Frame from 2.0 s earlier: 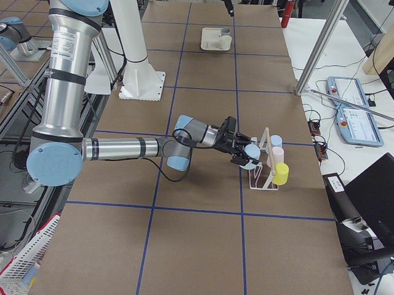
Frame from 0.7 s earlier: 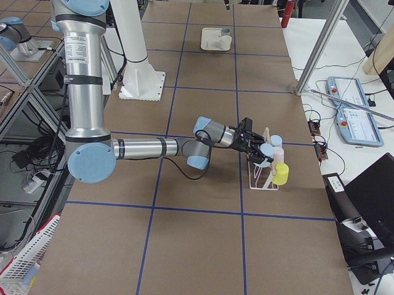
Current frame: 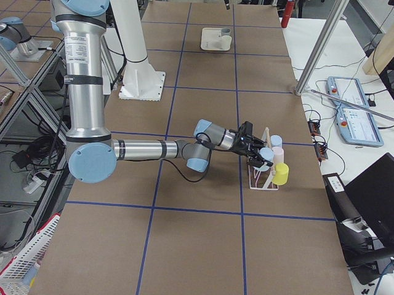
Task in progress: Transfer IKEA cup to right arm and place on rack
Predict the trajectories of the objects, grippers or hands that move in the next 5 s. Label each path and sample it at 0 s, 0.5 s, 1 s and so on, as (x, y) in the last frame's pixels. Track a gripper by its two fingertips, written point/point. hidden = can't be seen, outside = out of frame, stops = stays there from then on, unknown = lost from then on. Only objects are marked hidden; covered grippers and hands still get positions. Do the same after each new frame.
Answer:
light blue cup: (264, 159) (262, 162) (261, 165) (257, 168) stops
robot's left gripper: (228, 6)/(228, 9) (228, 6)/(228, 9) (228, 6)/(228, 9) (228, 5)/(229, 9) (228, 5)/(228, 8) (227, 5)/(229, 9) (225, 8)/(226, 13) (224, 15)/(225, 19) (225, 19)/(228, 24) (224, 23)/(226, 29) (225, 29)/(226, 33)
robot's right gripper: (272, 153)/(272, 165) (272, 156)/(272, 167) (271, 157)/(271, 168) (270, 153)/(271, 168) (270, 144)/(271, 159) (266, 123)/(267, 140) (262, 98)/(261, 118) (253, 74)/(252, 95) (248, 61)/(246, 81) (244, 56)/(243, 76) (243, 55)/(242, 75)

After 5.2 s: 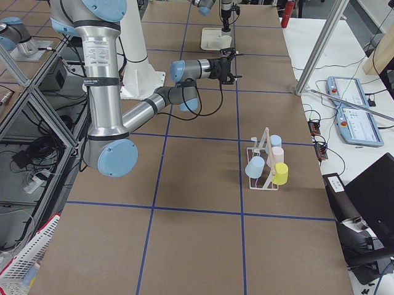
grey cup: (225, 33) (228, 26) (231, 19) (237, 15) (245, 13) (246, 14) (239, 21) (233, 26) (228, 30) (223, 34) (221, 39)
robot's left gripper: (225, 31)/(226, 34) (224, 30)/(224, 30) (230, 16)/(230, 16) (242, 10)/(242, 10) (249, 11)/(249, 11) (246, 18)/(246, 18) (240, 25)/(240, 25) (226, 36)/(226, 35) (218, 39)/(219, 38) (220, 43)/(220, 42) (219, 49)/(219, 48)
robot's right gripper: (243, 55)/(242, 75) (242, 55)/(241, 75) (240, 53)/(239, 73) (234, 48)/(233, 67) (228, 45)/(227, 64) (224, 45)/(223, 63) (223, 43)/(221, 61) (220, 40)/(218, 57) (220, 37)/(217, 54) (222, 39)/(220, 56) (224, 41)/(221, 58)

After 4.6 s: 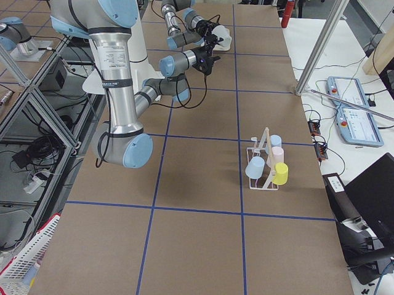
grey cup: (222, 35) (221, 40) (220, 45) (219, 48) (219, 50) (219, 50) (219, 51) stops
robot's left gripper: (220, 44)/(220, 43) (218, 50)/(218, 49) (215, 52)/(215, 51) (215, 53)/(215, 53) (215, 54)/(215, 54) (214, 55)/(215, 54) (214, 56)/(214, 56) (214, 57)/(214, 56) (214, 57)/(214, 56) (213, 58)/(215, 54) (210, 62)/(217, 47)

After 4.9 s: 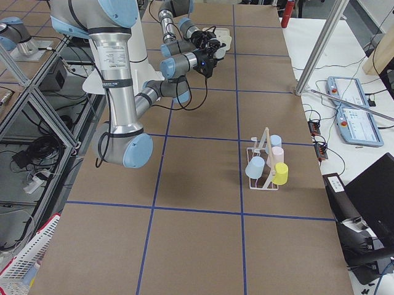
grey cup: (219, 53) (224, 55) (229, 58) (238, 65) (254, 78) (262, 93) (259, 109) (256, 126) (254, 134) (253, 136) (252, 137)
robot's left gripper: (211, 62)/(217, 48) (211, 62)/(218, 46) (212, 60)/(219, 45) (214, 60)/(221, 44) (217, 62)/(221, 48) (220, 61)/(222, 49) (224, 53)/(227, 43) (232, 42)/(234, 36) (237, 31)/(240, 29) (238, 28)/(241, 26) (238, 28)/(241, 26)
robot's right gripper: (225, 45)/(223, 57) (227, 45)/(225, 57) (232, 47)/(230, 59) (246, 57)/(244, 69) (264, 72)/(262, 86) (272, 84)/(271, 98) (269, 102)/(268, 117) (265, 122)/(264, 134) (264, 130)/(264, 141) (263, 129)/(263, 140) (261, 130)/(261, 140)

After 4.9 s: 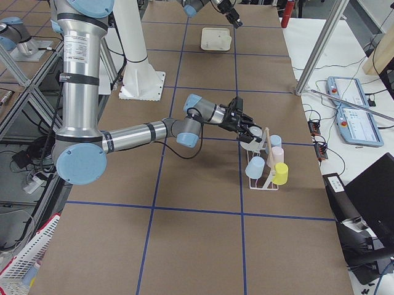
grey cup: (252, 138) (253, 137) (255, 136) (256, 136) (258, 137) (259, 138) (260, 140) (260, 141) (260, 142) stops
robot's right gripper: (261, 130)/(261, 140) (262, 128)/(263, 138) (264, 128)/(265, 137) (265, 128)/(265, 137) (266, 129)/(267, 139) (268, 131)/(269, 140) (269, 132)/(269, 142) (269, 132)/(270, 142) (270, 135)/(270, 144) stops

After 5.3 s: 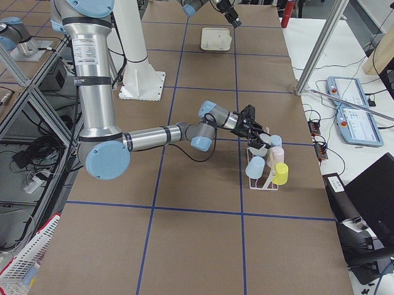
grey cup: (260, 145) (260, 147) (259, 149) (258, 151) (256, 153) (253, 155) stops
robot's left gripper: (237, 27)/(240, 25) (237, 27)/(240, 25) (237, 27)/(240, 24) (236, 27)/(240, 24) (236, 27)/(239, 24) (235, 27)/(238, 24) (236, 22)/(238, 21) (228, 21)/(230, 23) (222, 24)/(224, 28) (225, 30)/(228, 34) (225, 31)/(227, 36)
robot's right gripper: (270, 138)/(270, 147) (269, 141)/(269, 150) (269, 142)/(269, 152) (268, 143)/(268, 154) (267, 140)/(268, 154) (269, 130)/(269, 146) (262, 112)/(262, 130) (255, 95)/(254, 116) (250, 82)/(247, 103) (244, 77)/(241, 96) (243, 76)/(240, 96)

